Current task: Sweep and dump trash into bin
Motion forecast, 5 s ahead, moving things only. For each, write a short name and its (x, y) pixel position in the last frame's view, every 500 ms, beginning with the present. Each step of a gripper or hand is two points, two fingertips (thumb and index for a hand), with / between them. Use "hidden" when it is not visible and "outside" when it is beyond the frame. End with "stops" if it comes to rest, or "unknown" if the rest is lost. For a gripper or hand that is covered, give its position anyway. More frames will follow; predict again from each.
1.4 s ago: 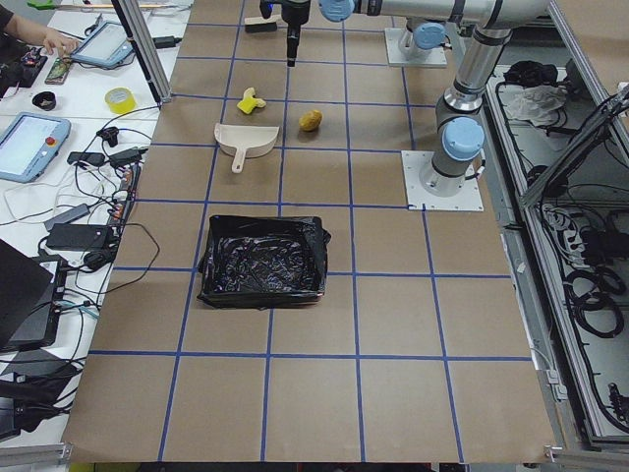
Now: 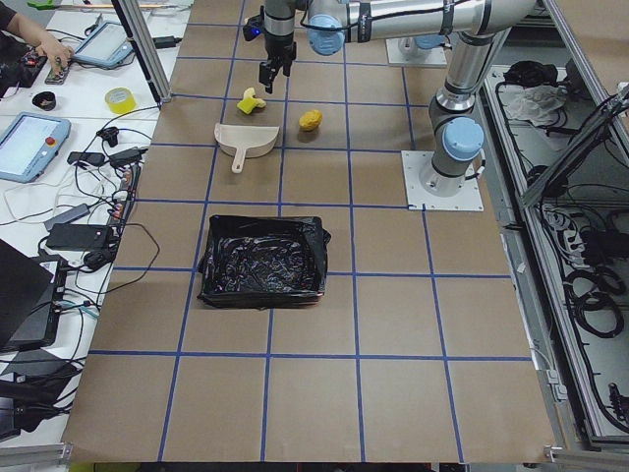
hand brush with black bristles: (267, 21) (267, 21) (267, 21) (268, 21) (268, 21) (268, 20) (267, 19) (267, 17) (264, 26) (258, 49) hidden
person's hand: (68, 55)/(64, 70) (53, 48)/(49, 59) (37, 40)/(33, 49) (31, 37)/(27, 44) (33, 39)/(29, 47) stops
robot's left gripper: (270, 93)/(286, 77) (255, 114)/(280, 104) (241, 132)/(269, 132) (231, 146)/(259, 147) (227, 157)/(254, 158) (228, 161)/(254, 161) (230, 166)/(253, 165) (234, 169)/(250, 169) stops
robot's right gripper: outside outside outside outside outside (294, 15)/(289, 3) (299, 18)/(295, 10) (297, 16)/(295, 12) (293, 16)/(292, 12) (288, 44)/(288, 39) (286, 83)/(287, 78)

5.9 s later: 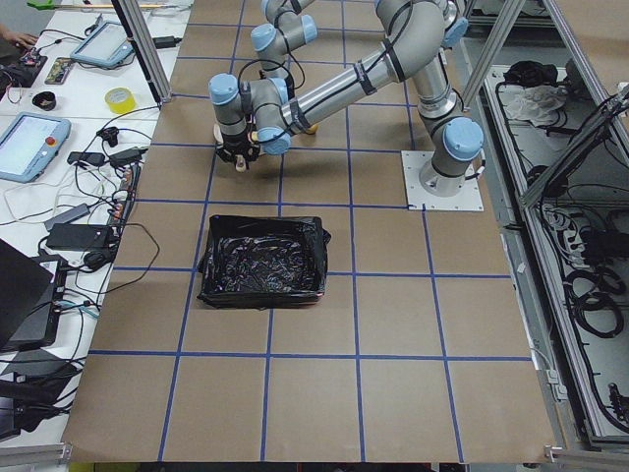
beige dustpan: (245, 141) (247, 143) (257, 147) (281, 153) (298, 152) (301, 151) (301, 151) (301, 151) (297, 153) (293, 155) (288, 158)
hand brush with black bristles: hidden hidden (291, 87) (321, 84) (323, 94) (316, 103) (308, 112) (299, 120) (288, 104) (277, 78) (267, 54)
curved croissant piece: (251, 134) (254, 136) (265, 140) (292, 147) (309, 145) (313, 145) (313, 145) (313, 145) hidden hidden hidden
orange-yellow potato-shaped lump: (308, 124) hidden hidden hidden (311, 125) hidden hidden hidden hidden hidden (272, 141)
robot's left gripper: (238, 168)/(248, 168) (239, 167)/(248, 167) (248, 178)/(258, 177) (275, 182)/(284, 181) (295, 180)/(305, 180) (299, 179)/(308, 178) (299, 179)/(308, 178) (298, 180)/(307, 179) (296, 183)/(305, 182) (295, 186)/(304, 184) (293, 190)/(303, 188)
robot's right gripper: (295, 128)/(296, 124) (297, 114)/(298, 109) (322, 83)/(322, 78) (350, 85)/(352, 80) (359, 100)/(361, 95) (346, 120)/(348, 116) (339, 135)/(339, 131) (336, 131)/(336, 126) (335, 122)/(335, 117) (320, 95)/(320, 90) (298, 54)/(299, 50)

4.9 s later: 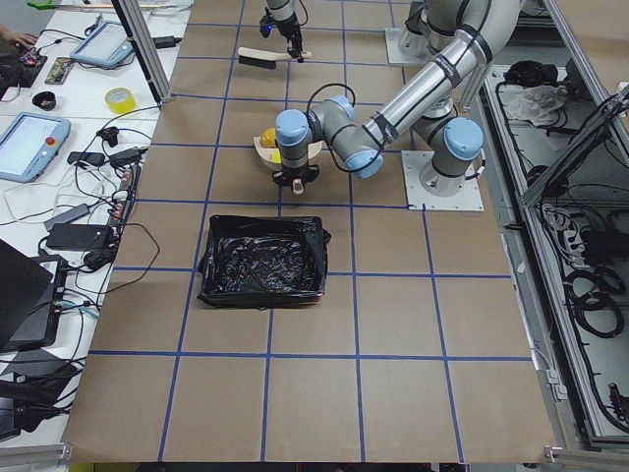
beige dustpan: (289, 156) (286, 165) (283, 173) (281, 196) (279, 235) (280, 266) (284, 269) (276, 265) (269, 241) (263, 193) (256, 158)
hand brush with black bristles: (267, 57) (265, 41) (263, 25) (263, 17) stops
yellow sponge piece: (278, 156) (277, 169) (277, 181) (276, 205) (275, 240) (274, 267) hidden hidden (267, 284) stops
curved croissant piece: hidden hidden hidden (290, 188) (287, 226) (287, 255) (299, 253) stops
orange-yellow potato-shaped lump: (273, 139) (269, 151) (265, 163) (263, 187) (261, 224) (260, 252) (260, 254) (265, 244) (269, 239) stops
person's hand: (35, 39)/(31, 48) (35, 39)/(31, 48) (35, 39)/(31, 48) (35, 39)/(31, 48) (35, 39)/(31, 48) (35, 39)/(31, 48) (35, 39)/(31, 48) (35, 39)/(31, 48) (34, 36)/(30, 44) (31, 27)/(26, 34) (46, 32)/(41, 41)
robot's left gripper: (293, 189)/(303, 187) (294, 196)/(304, 193) (299, 210)/(309, 206) (307, 239)/(318, 233) (305, 278)/(317, 272) (304, 307)/(317, 301) (283, 307)/(298, 304) (259, 282)/(274, 281) (248, 262)/(263, 263) (241, 222)/(254, 224) (237, 185)/(249, 186)
robot's right gripper: (301, 63)/(302, 58) (295, 29)/(295, 26) (292, 16)/(292, 13) (293, 18)/(293, 15) (295, 19)/(295, 15) (295, 19)/(295, 15) (292, 19)/(292, 10) (287, 7)/outside outside outside outside

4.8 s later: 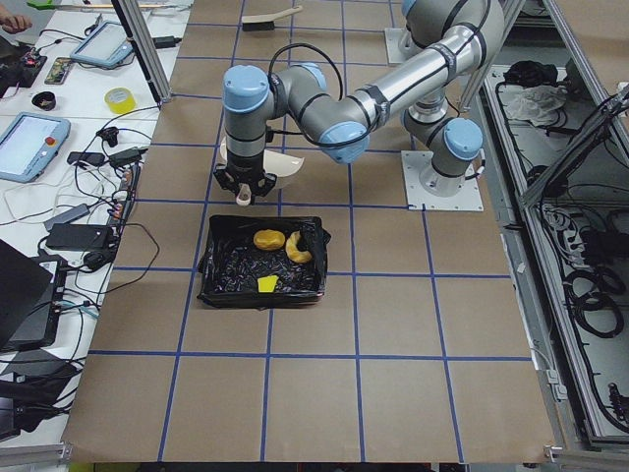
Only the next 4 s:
beige dustpan: (259, 168) (252, 147) stops
person's hand: (30, 23)/(24, 29) (65, 43)/(60, 53) (66, 48)/(59, 61) stops
robot's left gripper: (240, 200)/(253, 203) (237, 175)/(248, 175) (233, 170)/(242, 170) (234, 172)/(243, 172) (238, 173)/(248, 173) (233, 162)/(252, 162) (236, 127)/(256, 122) (248, 106)/(266, 92) (270, 95)/(284, 76)

